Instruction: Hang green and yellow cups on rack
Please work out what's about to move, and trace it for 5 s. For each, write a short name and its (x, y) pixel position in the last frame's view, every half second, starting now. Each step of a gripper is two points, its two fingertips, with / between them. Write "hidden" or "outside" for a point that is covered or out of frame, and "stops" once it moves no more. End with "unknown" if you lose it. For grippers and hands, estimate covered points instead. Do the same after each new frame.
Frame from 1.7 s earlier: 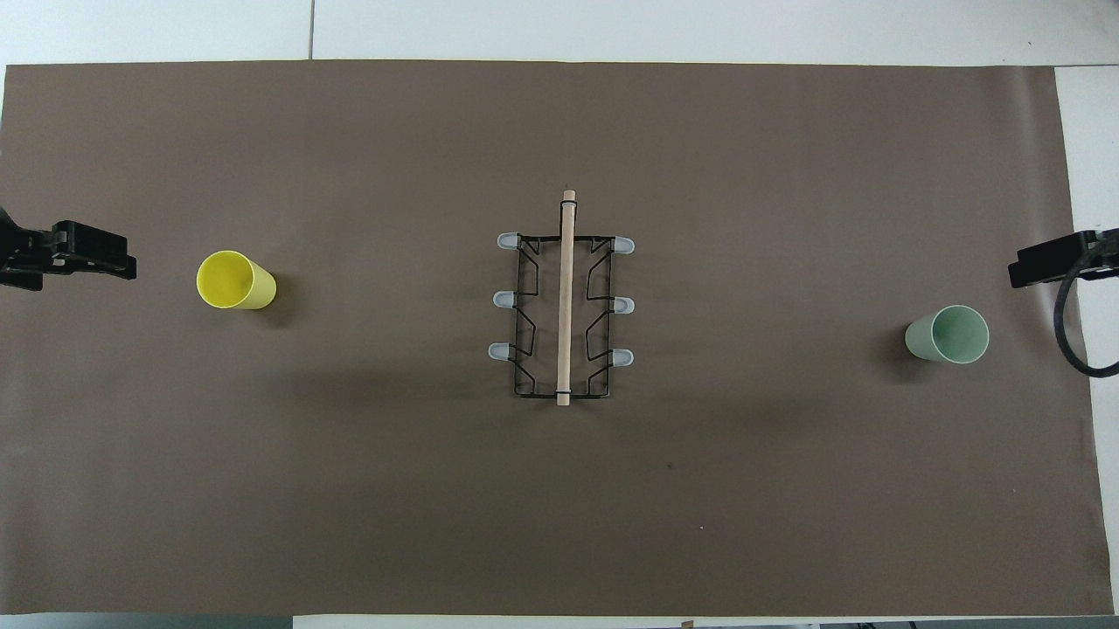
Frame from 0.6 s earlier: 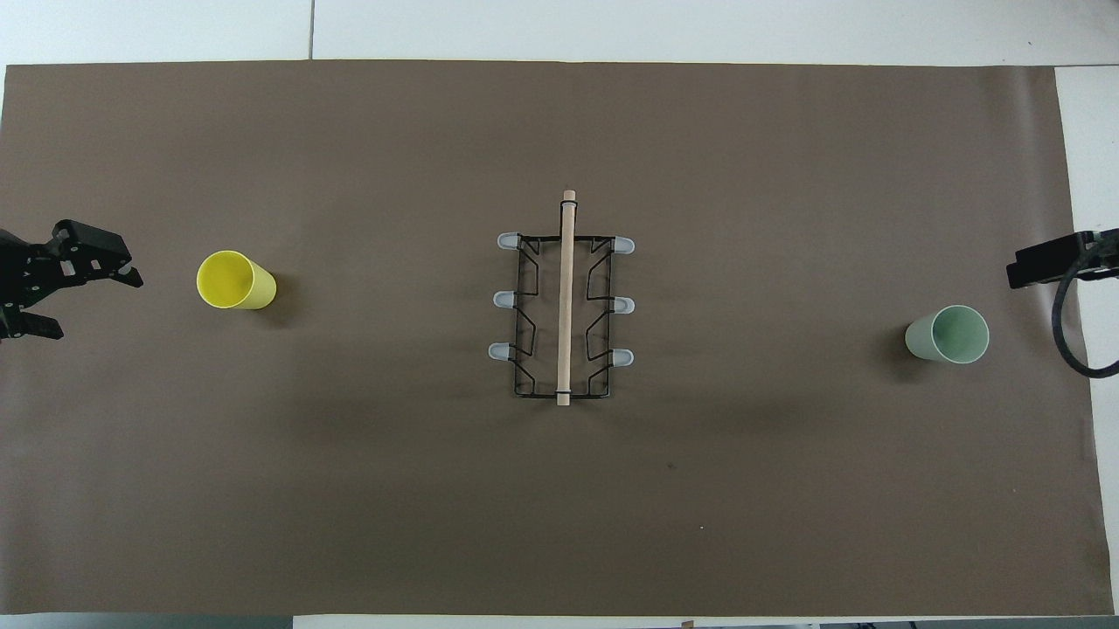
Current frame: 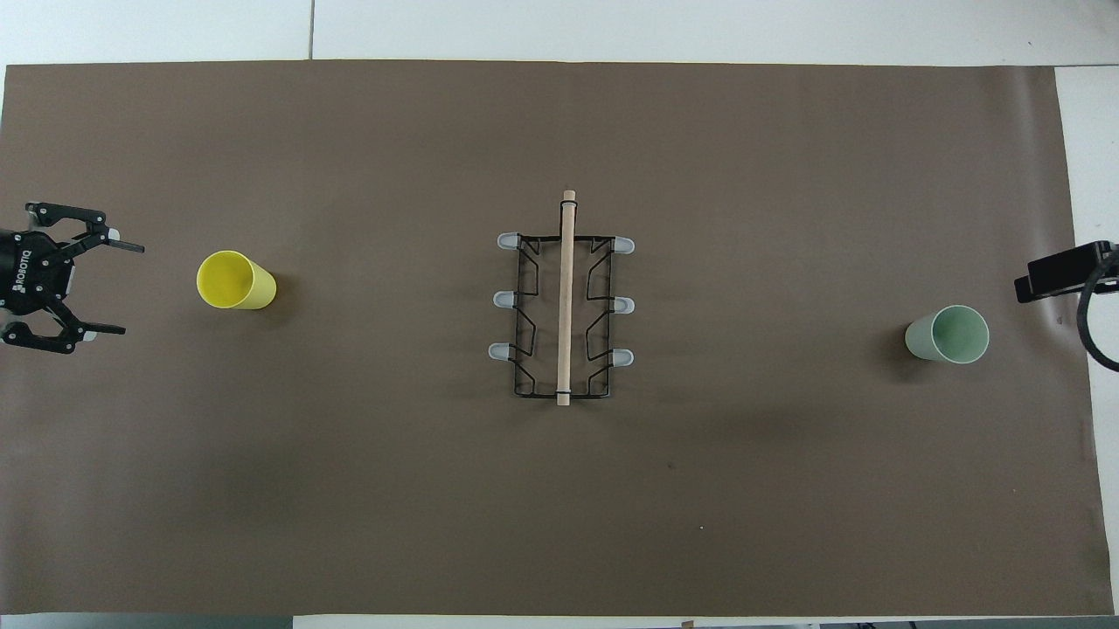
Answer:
yellow cup: (236, 281) (236, 281) (236, 281) (236, 281) (236, 281) (237, 281) (235, 272) (234, 248) (273, 241) (373, 284) (419, 320)
robot's left gripper: (134, 250)/(117, 325) (136, 241)/(132, 317) (140, 250)/(146, 317) (185, 265)/(201, 322) (205, 265)/(230, 318) (230, 257)/(258, 309) (250, 258)/(270, 295) (234, 222)/(255, 263) (273, 205)/(273, 257) (368, 249)/(347, 295) (403, 292)/(383, 338)
robot's right gripper: outside/(1027, 290) (1008, 250)/(921, 272) (939, 235)/(869, 276) (890, 280)/(858, 341) (888, 293)/(888, 358) (896, 297)/(911, 358) (906, 305)/(919, 365) (919, 301)/(934, 361) (936, 302)/(950, 362) stops

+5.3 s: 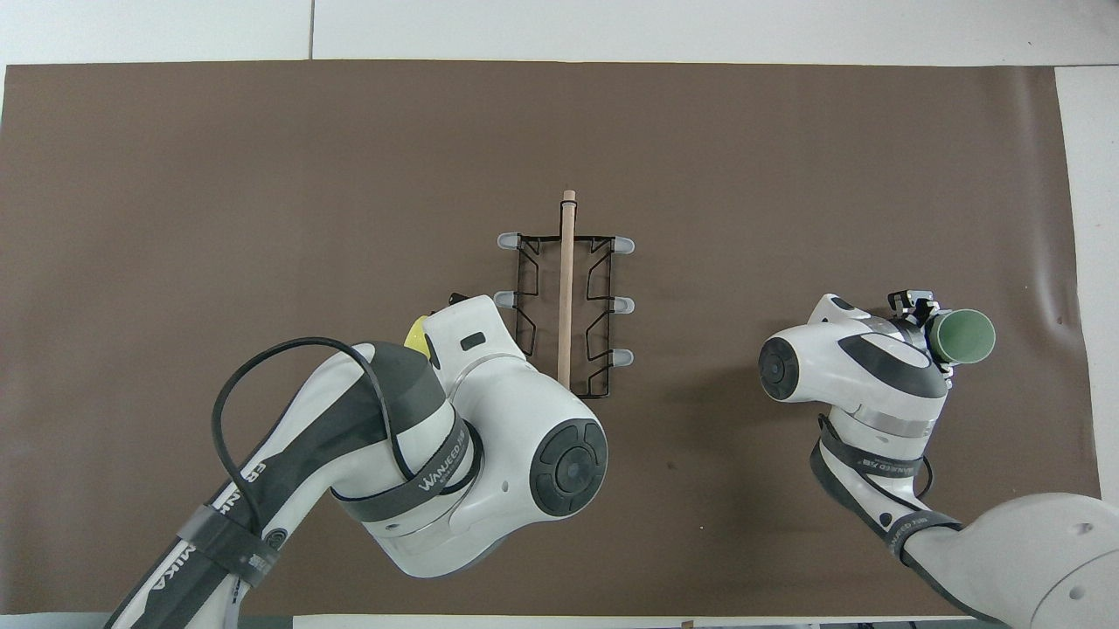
yellow cup: (437, 341) (454, 341) (471, 338) (480, 341) (490, 348) (507, 348) hidden (510, 353) stops
green cup: (956, 337) (973, 332) (991, 301) hidden hidden (949, 292) (877, 308) (804, 286) (726, 285) (649, 325) (631, 339)
robot's left gripper: (436, 315)/(416, 361) (457, 310)/(434, 356) (471, 304)/(450, 350) (481, 310)/(460, 356) (488, 315)/(466, 362) (500, 307)/(468, 372) (428, 274)/(376, 332) (325, 259)/(255, 296) (215, 250)/(137, 272) (111, 258)/(19, 271) (97, 284)/(5, 294)
robot's right gripper: (948, 309)/(959, 357) (968, 307)/(976, 352) (997, 260)/(991, 308) (1051, 257)/(1022, 301) (1013, 271)/(975, 305) (962, 278)/(925, 311) (869, 293)/(842, 322) (791, 259)/(779, 291) (698, 256)/(685, 299) (627, 298)/(606, 343) (625, 307)/(602, 352)

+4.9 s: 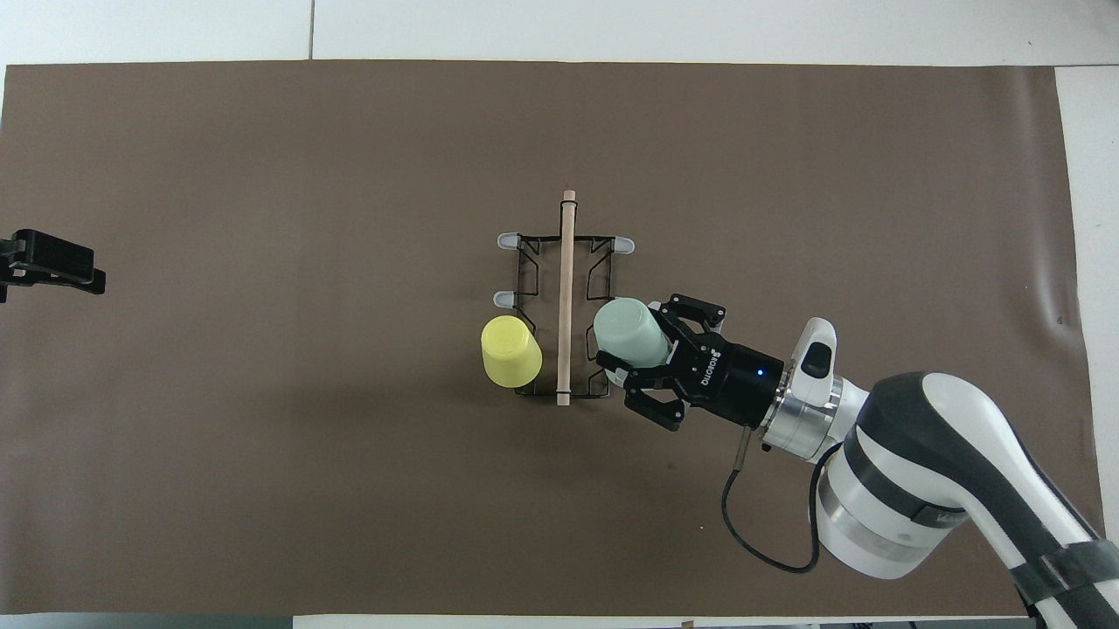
green cup: (631, 339) (630, 340) (623, 347) (616, 353) stops
robot's right gripper: (622, 309)/(599, 355) (622, 312)/(599, 356) (615, 317)/(593, 362) (604, 323)/(583, 367) (616, 334)/(598, 377) (616, 335)/(599, 377) (626, 325)/(603, 383) (673, 305)/(652, 370) (772, 298)/(762, 367) (844, 258)/(834, 325) (925, 260)/(889, 321)

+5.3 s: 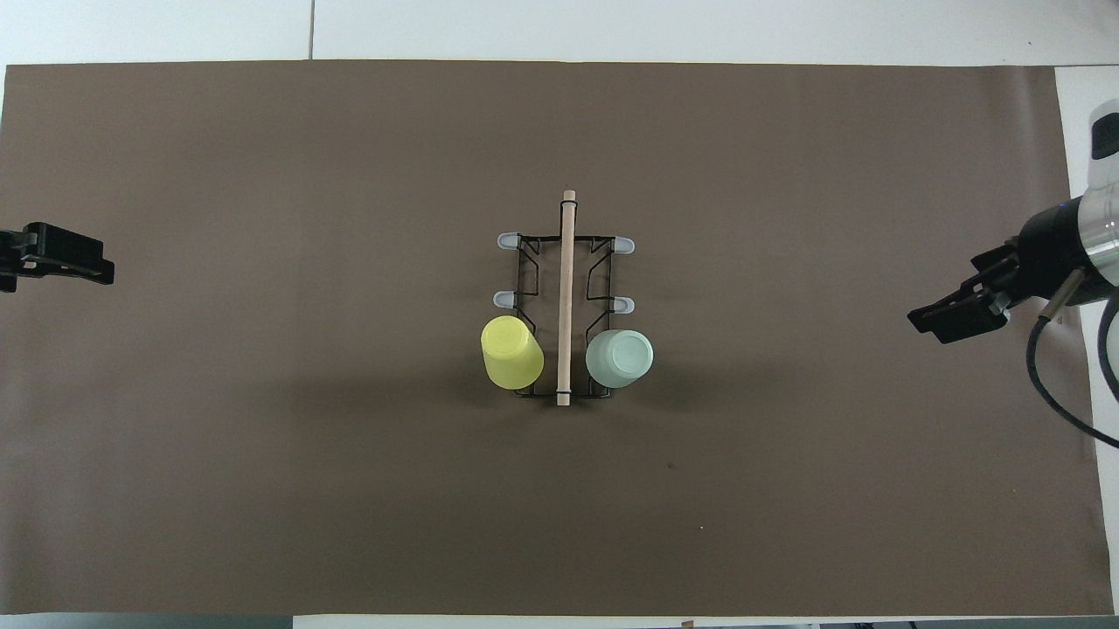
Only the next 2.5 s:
robot's right gripper: (979, 268)/(919, 319) (1064, 294)/(975, 323) (1098, 295)/(998, 311) outside/(1033, 304) outside/(1027, 300) outside/(1036, 296)

